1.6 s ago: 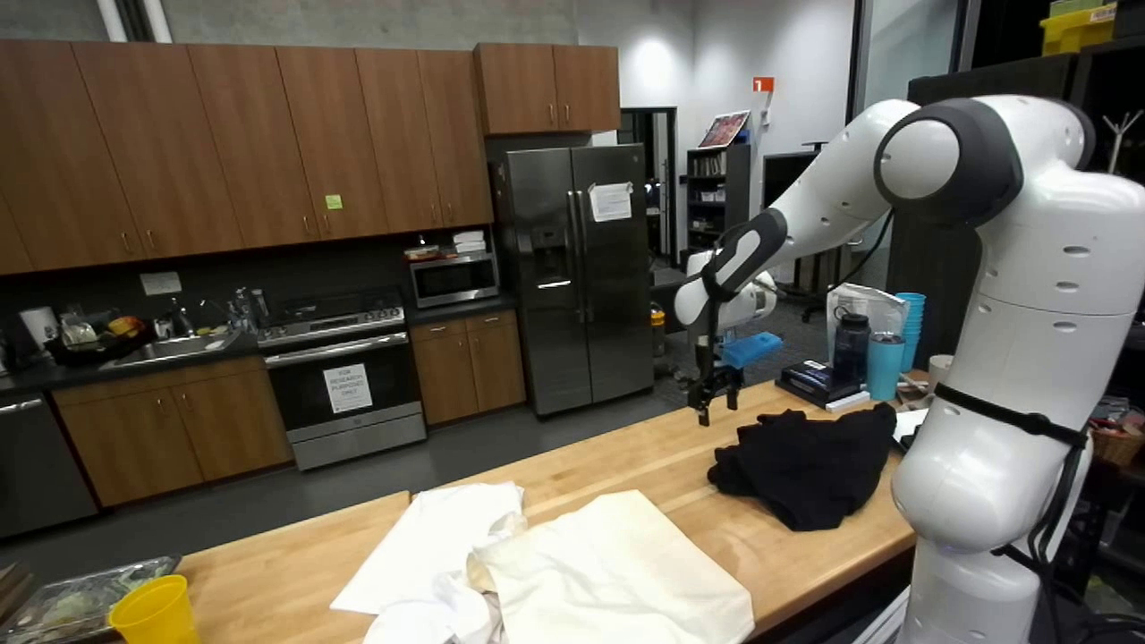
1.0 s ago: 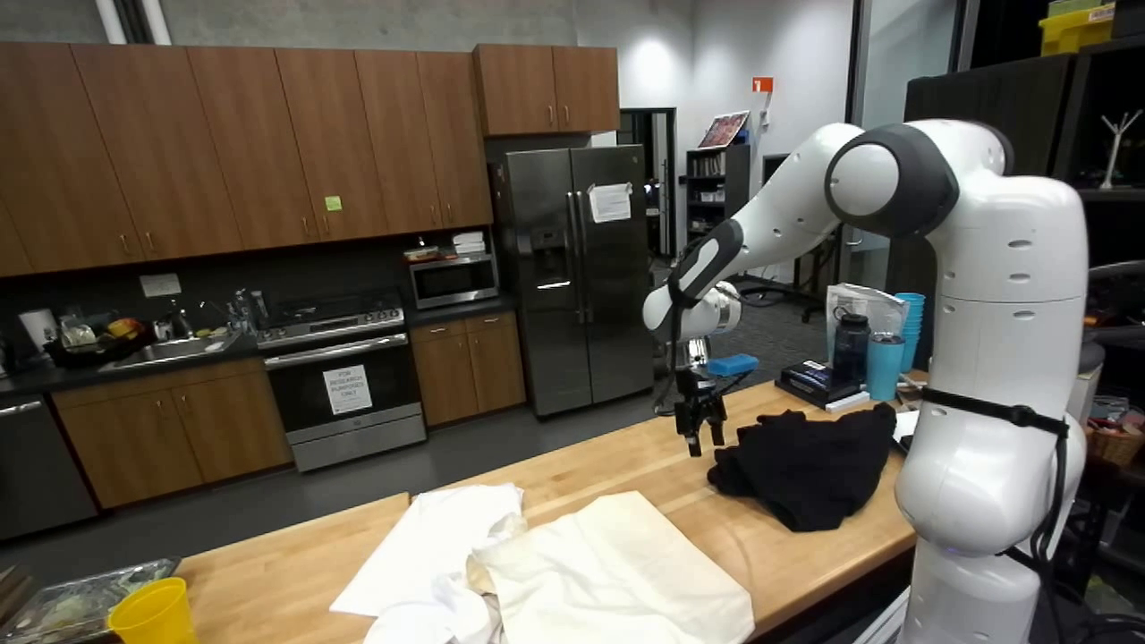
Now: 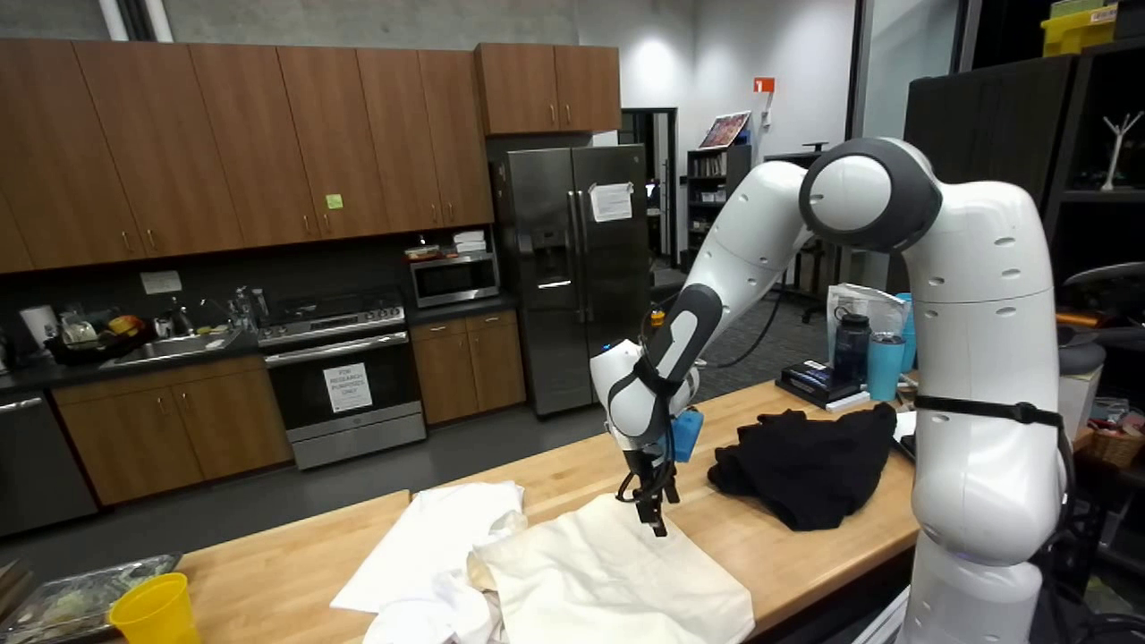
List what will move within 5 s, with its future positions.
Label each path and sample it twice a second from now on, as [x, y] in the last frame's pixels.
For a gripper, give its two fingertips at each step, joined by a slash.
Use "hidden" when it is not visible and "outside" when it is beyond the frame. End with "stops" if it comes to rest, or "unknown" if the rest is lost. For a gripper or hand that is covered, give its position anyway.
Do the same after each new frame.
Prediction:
cream canvas tote bag: [608, 583] [608, 583] [608, 583] [614, 561] [625, 523] [635, 485] [713, 424] [809, 357] [854, 388] [865, 406] [879, 416]
gripper: [674, 504]/[662, 535] [658, 486]/[635, 512] [673, 496]/[649, 522] [668, 523]/[652, 538] [646, 502]/[644, 503] [651, 399]/[650, 399] [719, 321]/[718, 321] [832, 279]/[831, 279] [896, 319]/[895, 319] [891, 334]/[878, 331] [856, 337]/[827, 336]

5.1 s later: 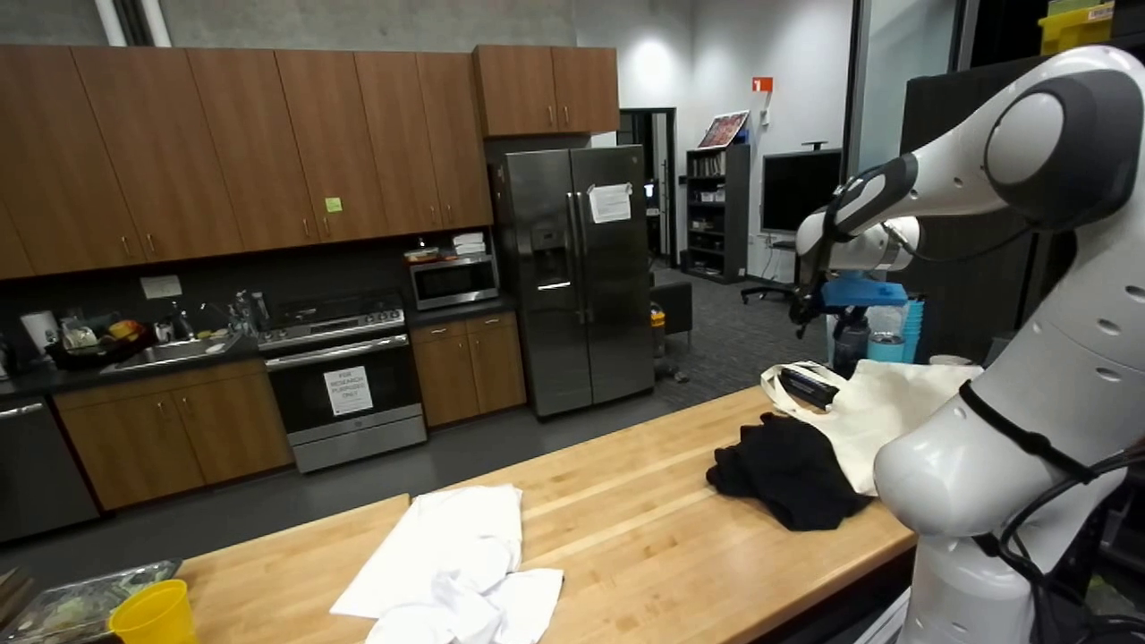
gripper: [834, 338]/[801, 337] [772, 361]/[736, 367] [719, 410]/[693, 428] [666, 444]/[646, 473] [666, 444]/[646, 472] [606, 410]/[596, 443] [527, 467]/[526, 500] [527, 514]/[513, 543] [520, 497]/[492, 520] [535, 506]/[507, 524] [518, 513]/[505, 522]

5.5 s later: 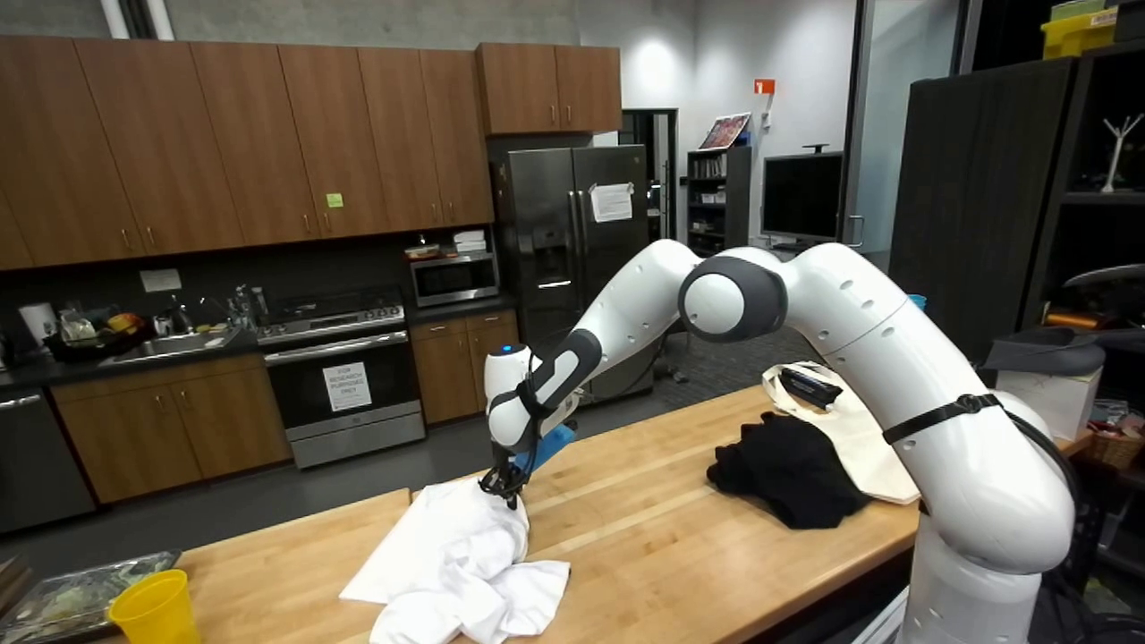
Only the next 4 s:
white cloth with black trim: [458, 567] [541, 506] [607, 478] [630, 477] [678, 460] [763, 421] [819, 401] [823, 414] [818, 424]
gripper: [514, 504]/[513, 505] [562, 424]/[561, 425] [633, 385]/[632, 385] [686, 385]/[684, 385] [697, 381]/[695, 381] [806, 338]/[805, 339] [919, 324]/[917, 324] [925, 325]/[911, 328] unknown

